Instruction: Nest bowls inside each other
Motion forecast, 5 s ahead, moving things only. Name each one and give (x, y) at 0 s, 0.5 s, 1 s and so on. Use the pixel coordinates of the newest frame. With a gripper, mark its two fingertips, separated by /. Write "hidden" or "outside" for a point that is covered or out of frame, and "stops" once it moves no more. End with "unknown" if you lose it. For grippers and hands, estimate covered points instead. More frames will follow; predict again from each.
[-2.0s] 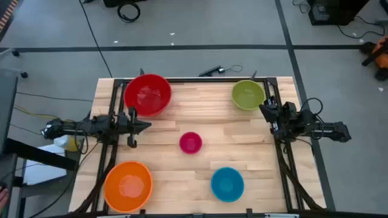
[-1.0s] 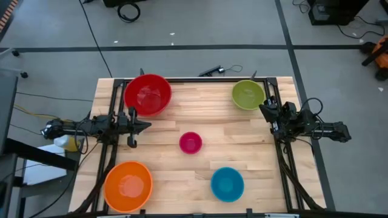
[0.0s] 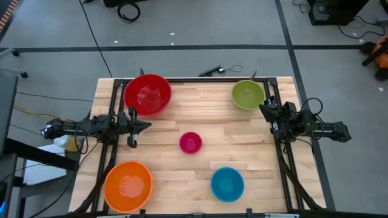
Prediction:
orange bowl: (128, 187) (128, 187) (128, 187) (128, 187) (128, 187) (128, 187) (128, 187) (128, 187) (128, 187) (132, 184) (142, 178)
robot's left gripper: (151, 125)/(151, 125) (151, 125)/(151, 125) (151, 125)/(151, 125) (151, 121)/(151, 121) (149, 114)/(149, 114) (149, 113)/(149, 113) (153, 111)/(155, 116) (142, 142)/(142, 149) (130, 158)/(129, 165) (137, 163)/(137, 164) (141, 155)/(141, 156)
robot's right gripper: (261, 106)/(260, 105) (261, 106)/(260, 105) (261, 100)/(261, 100) (259, 91)/(259, 91) (240, 97)/(240, 97) (230, 95)/(231, 95) (212, 102)/(215, 101) (206, 119)/(210, 116) (208, 122)/(212, 119) stops

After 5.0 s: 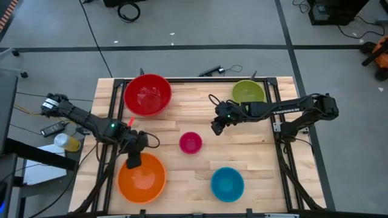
orange bowl: (141, 178) (153, 170) (156, 168) (157, 167) (158, 161) (145, 96) (150, 85) (151, 87) (150, 97) stops
robot's left gripper: (140, 156)/(141, 157) (149, 146)/(151, 149) (150, 135)/(151, 142) (153, 125)/(156, 132) (150, 110)/(152, 118) (139, 104)/(142, 111) (137, 98)/(141, 105) (140, 95)/(145, 101) (144, 98)/(150, 104) (143, 99)/(149, 105) (154, 109)/(160, 114)
robot's right gripper: (211, 123)/(214, 120) (192, 123)/(193, 119) (166, 141)/(168, 133) (167, 154)/(168, 146) (162, 145)/(163, 144) (157, 81)/(158, 80) (168, 74)/(169, 73) (167, 80)/(168, 80) (162, 84)/(166, 82) (207, 86)/(212, 81) (230, 98)/(236, 94)

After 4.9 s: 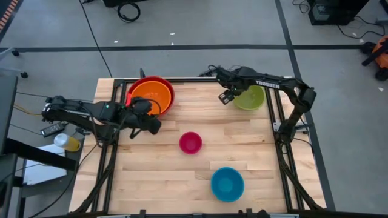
green bowl: (248, 95) (247, 95) (198, 86) (166, 83) (159, 90) (152, 97) stops
blue bowl: (227, 185) (227, 185) (227, 185) (227, 185) (227, 185) (227, 185) (227, 185) (227, 185) (221, 181) (204, 165) (195, 148)
robot's left gripper: (152, 109)/(158, 114) (157, 112)/(162, 117) (147, 105)/(153, 110) (141, 99)/(147, 103) (139, 99)/(145, 104) (150, 109)/(155, 114) (171, 126)/(174, 132) (179, 156)/(181, 163) (180, 164)/(182, 170) (190, 152)/(192, 157) (188, 139)/(188, 140)
robot's right gripper: (229, 97)/(235, 93) (228, 104)/(231, 102) (189, 85)/(189, 85) (154, 96)/(155, 95) (154, 107)/(157, 100) (183, 112)/(187, 104) (210, 145)/(211, 137) (230, 173)/(230, 165) (229, 170)/(229, 168) (210, 154)/(211, 153) (202, 138)/(204, 136)

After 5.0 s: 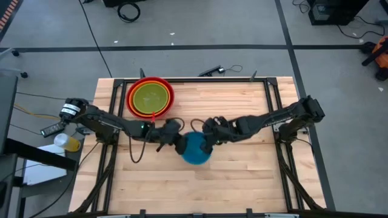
blue bowl: (195, 148) (175, 109) (153, 89) (152, 100) stops
small pink bowl: hidden (190, 143) (190, 143) (190, 143) (190, 143) (193, 135) (194, 125) (194, 116) (190, 111) (167, 101) (153, 98)
robot's left gripper: (188, 139)/(188, 140) (166, 99)/(166, 100) (144, 82)/(144, 83) (143, 92)/(146, 95) (144, 83)/(153, 89) (175, 106)/(180, 113) (179, 110)/(184, 117) (182, 107)/(187, 113) (183, 106)/(187, 110) (159, 94)/(159, 94) (145, 97)/(146, 98)
robot's right gripper: (202, 138)/(204, 136) (201, 110)/(205, 103) (203, 97)/(207, 92) (194, 121)/(197, 117) (193, 139)/(196, 134) (193, 128)/(193, 127) (194, 112)/(195, 111) (199, 107)/(200, 106) (196, 107)/(197, 106) (197, 95)/(202, 92) (205, 97)/(211, 94)

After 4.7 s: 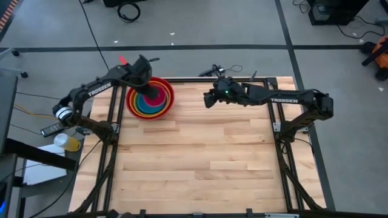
robot's left gripper: (149, 91)/(150, 92) (143, 95)/(148, 98) (150, 79)/(156, 85) (157, 94)/(157, 96) (148, 110)/(148, 110) (154, 122)/(154, 122) (151, 124)/(151, 124) (149, 125)/(149, 125) (152, 127)/(152, 127) stops
robot's right gripper: (203, 95)/(208, 91) (206, 97)/(211, 93) (220, 87)/(220, 82) (231, 104)/(231, 104) (247, 112)/(247, 112) (244, 119)/(244, 119) (250, 123)/(250, 123) (246, 125)/(246, 125) (245, 127)/(245, 127) stops

